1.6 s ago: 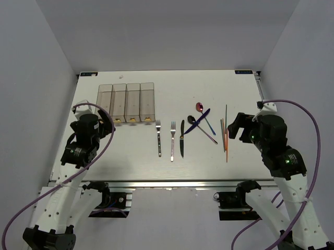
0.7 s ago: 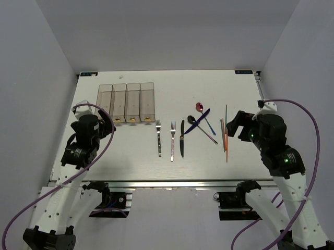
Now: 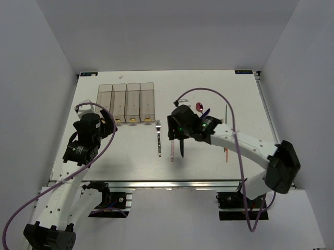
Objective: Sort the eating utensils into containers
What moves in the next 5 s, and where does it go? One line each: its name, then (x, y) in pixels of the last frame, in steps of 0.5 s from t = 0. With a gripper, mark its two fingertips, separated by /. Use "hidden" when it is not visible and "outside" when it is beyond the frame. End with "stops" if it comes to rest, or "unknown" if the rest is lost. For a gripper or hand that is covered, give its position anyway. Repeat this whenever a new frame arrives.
pink-handled fork: (173, 141) (173, 141) (174, 141) (174, 138) (165, 131) (150, 128) (143, 126) (133, 120) (113, 98) (101, 91) (102, 96)
robot's left gripper: (94, 130)/(111, 122) (95, 130)/(112, 122) (95, 130)/(112, 122) (95, 130)/(113, 122) (100, 129)/(117, 123) (134, 124)/(142, 118) (139, 123)/(143, 121) (138, 119)/(138, 119) (115, 95)/(115, 95) (101, 90)/(101, 90) (98, 93)/(102, 94)
robot's right gripper: (169, 134)/(180, 133) (172, 145)/(179, 144) (172, 146)/(174, 146) (176, 145)/(177, 145) (164, 136)/(165, 136) (149, 137)/(150, 136) (141, 132)/(142, 132) (135, 135)/(149, 128) (170, 134)/(185, 129) (178, 143)/(193, 137) (179, 144)/(193, 137)

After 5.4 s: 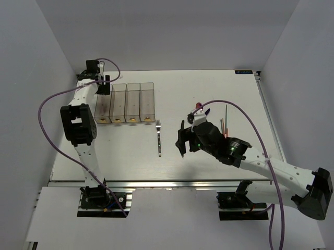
pink-handled fork: (102, 98) (102, 98) (102, 98) (102, 98) (102, 98) (103, 98) (103, 98) (103, 98) (100, 88) (104, 97) (105, 101)
robot's left gripper: (89, 93)/(104, 94) (68, 73)/(87, 66) (87, 88)/(103, 82) (100, 93)/(107, 91) (101, 97)/(108, 96) (101, 100)/(106, 100) (101, 102)/(104, 102) (102, 102)/(103, 102) (98, 92)/(100, 92) (103, 100)/(105, 100) (104, 105)/(106, 105)
robot's right gripper: (176, 144)/(191, 137) (167, 137)/(182, 134) (166, 134)/(179, 133) (176, 132)/(190, 130) (176, 136)/(189, 133) (175, 138)/(188, 134) stops

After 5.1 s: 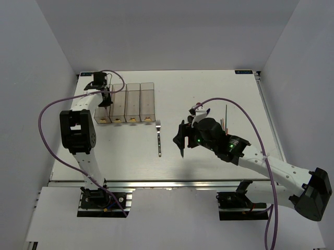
pink-handled fork: (105, 102) (107, 106) stops
dark-handled fork: (159, 138) (160, 138) (160, 138) (160, 138) (162, 140) (157, 143) (112, 105) (114, 97) (118, 110) (120, 106) (121, 108)
robot's left gripper: (104, 106)/(106, 105) (102, 109)/(111, 108) (99, 102)/(112, 100) (81, 109)/(98, 100) (83, 117)/(100, 107) (76, 118)/(92, 107) (60, 125)/(75, 110) (64, 124)/(79, 109) (83, 113)/(99, 103) (113, 95)/(122, 90) (121, 94)/(121, 94)
robot's right gripper: (173, 139)/(186, 135) (173, 139)/(186, 135) (172, 144)/(184, 141) (159, 138)/(170, 136) (160, 138)/(162, 138) (156, 145)/(158, 145) (113, 104)/(114, 104) (112, 94)/(113, 94) (116, 109)/(117, 109) (119, 104)/(120, 103) (122, 110)/(124, 109)

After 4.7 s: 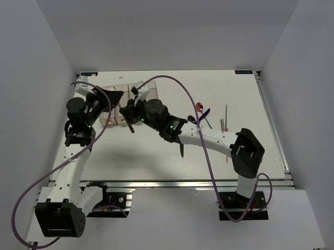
dark-handled fork: (122, 109) (119, 106) (105, 95) (104, 94) (107, 99) (112, 104) (113, 106) stops
robot's left gripper: (119, 93)/(122, 91) (121, 92)/(121, 92) (102, 78)/(102, 78) (104, 77)/(104, 77) (106, 83)/(106, 83) (106, 89)/(108, 89) (99, 91)/(109, 88) (82, 92)/(97, 82) (93, 119)/(106, 109) (85, 129)/(100, 118) (87, 129)/(102, 118)
robot's right gripper: (121, 109)/(122, 108) (119, 113)/(130, 106) (157, 120)/(171, 113) (166, 127)/(180, 120) (166, 128)/(180, 121) (165, 129)/(179, 122) (165, 129)/(179, 122) (166, 123)/(181, 120) (178, 125)/(195, 125) (179, 130)/(190, 129) (180, 124)/(186, 124)

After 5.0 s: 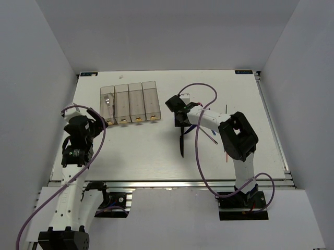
black knife: (182, 139) (182, 139) (181, 139) (181, 139) (180, 140) (181, 139) (163, 117) (153, 101) (151, 95) (153, 99) (151, 102)
robot's left gripper: (87, 129)/(102, 118) (88, 129)/(103, 119) (89, 128)/(104, 118) (89, 128)/(104, 118) (90, 128)/(104, 119) (90, 128)/(105, 119) (90, 128)/(105, 119) (90, 128)/(105, 119) (93, 128)/(108, 119) stops
robot's right gripper: (180, 124)/(185, 124) (180, 128)/(185, 128) (180, 129)/(183, 129) (179, 132)/(182, 132) (179, 132)/(181, 132) (179, 131)/(181, 131) (166, 113)/(167, 113) (148, 92)/(150, 92) (149, 87)/(150, 87) (146, 93)/(150, 92) (145, 90)/(152, 88)

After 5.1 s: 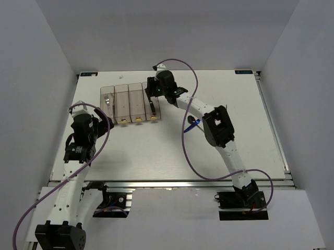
blue knife: (197, 121) (196, 121) (196, 121) (196, 121) (197, 121) (190, 112) (183, 103) (162, 87) (152, 89) (152, 95) (154, 101)
robot's right gripper: (147, 91)/(154, 89) (184, 93)/(199, 97) (199, 111)/(207, 115) (198, 116)/(203, 119) (200, 118)/(202, 118) (201, 118)/(203, 119) (184, 97)/(186, 97) (159, 81)/(161, 81) (149, 82)/(151, 81) (150, 90)/(151, 90) (145, 93)/(156, 89)

